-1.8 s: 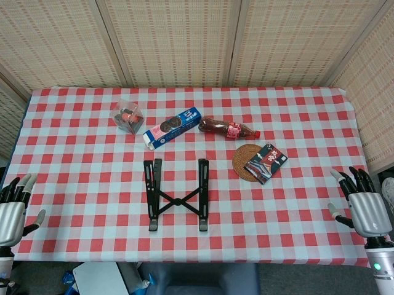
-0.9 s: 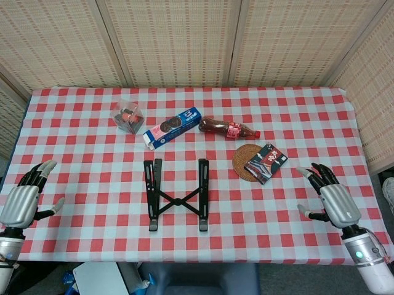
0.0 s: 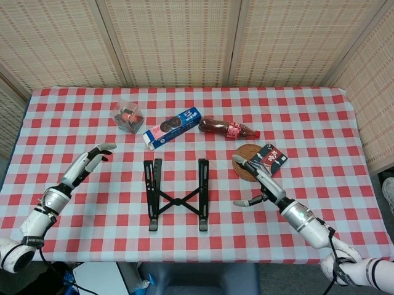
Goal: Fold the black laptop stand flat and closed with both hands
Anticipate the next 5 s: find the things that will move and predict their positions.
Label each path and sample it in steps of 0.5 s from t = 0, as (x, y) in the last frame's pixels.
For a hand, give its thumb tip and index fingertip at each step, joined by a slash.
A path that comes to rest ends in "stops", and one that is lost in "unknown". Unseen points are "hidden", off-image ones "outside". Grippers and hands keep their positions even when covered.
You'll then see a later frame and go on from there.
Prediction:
black folding laptop stand: (177, 195) (177, 195) (177, 195) (176, 197) (174, 201) (173, 204) (173, 206) stops
left robot hand: (102, 155)/(116, 146) (111, 149)/(130, 149) (121, 146)/(144, 155) (124, 152)/(149, 164) (114, 162)/(143, 177) (110, 182)/(139, 195) (110, 194)/(137, 206) (111, 197)/(138, 209) (117, 198)/(142, 209) (123, 197)/(148, 207) (118, 201)/(140, 195)
right robot hand: (233, 202)/(233, 156) (218, 197)/(217, 154) (207, 195)/(205, 154) (203, 203)/(199, 159) (206, 221)/(195, 174) (212, 238)/(195, 190) (213, 246)/(193, 199) (211, 249)/(193, 204) (210, 251)/(192, 206) (208, 250)/(190, 206) (207, 243)/(189, 196)

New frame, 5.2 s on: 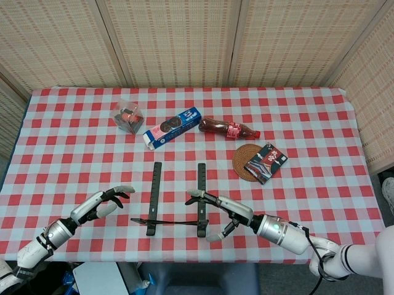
left robot hand: (116, 205)/(134, 191) (131, 232)/(140, 197) (141, 227)/(148, 197) (145, 226)/(151, 197) (148, 225)/(155, 199) (148, 225)/(155, 200) (145, 225)/(153, 200) stops
right robot hand: (206, 239)/(188, 192) (214, 223)/(198, 175) (217, 222)/(201, 174) (218, 221)/(203, 174) (219, 222)/(204, 175) (219, 225)/(205, 179) (213, 229)/(200, 206) (204, 232)/(197, 215) (203, 230)/(198, 216) stops

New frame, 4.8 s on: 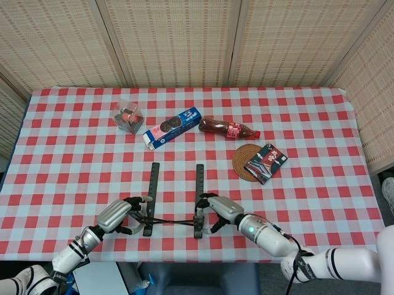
black folding laptop stand: (172, 208) (172, 208) (172, 208) (172, 205) (174, 201) (175, 200) (175, 200) (175, 200) (175, 200) (174, 200) (172, 199)
left robot hand: (144, 225)/(152, 199) (145, 224)/(153, 199) (142, 223)/(149, 202) (128, 220)/(135, 192) (117, 208)/(127, 178) (119, 189)/(135, 161) (133, 184)/(152, 157) (139, 183)/(158, 157) (142, 184)/(160, 157) (144, 185)/(161, 158) (146, 187)/(163, 158)
right robot hand: (202, 230)/(199, 216) (199, 229)/(199, 217) (194, 227)/(184, 206) (190, 209)/(183, 172) (200, 188)/(195, 147) (207, 206)/(184, 172) (207, 213)/(177, 188) (205, 211)/(177, 190) (202, 210)/(175, 192) (198, 209)/(170, 193) (197, 208)/(167, 192)

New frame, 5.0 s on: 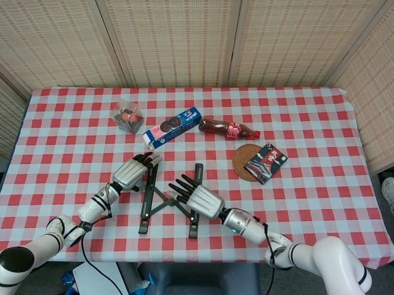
left robot hand: (146, 187)/(163, 158) (149, 189)/(166, 160) (152, 192)/(169, 161) (143, 186)/(158, 155) (128, 182)/(141, 151) (121, 182)/(133, 150) (119, 182)/(130, 150) (120, 182)/(131, 150) (121, 183)/(132, 150) (117, 179)/(127, 146) (93, 178)/(97, 143)
right robot hand: (197, 208)/(167, 192) (193, 208)/(163, 192) (187, 210)/(156, 194) (184, 212)/(152, 200) (181, 213)/(147, 207) (182, 214)/(146, 212) (182, 214)/(147, 214) (180, 215)/(151, 215) (178, 215)/(155, 215) (173, 205)/(147, 198) (219, 189)/(200, 170)

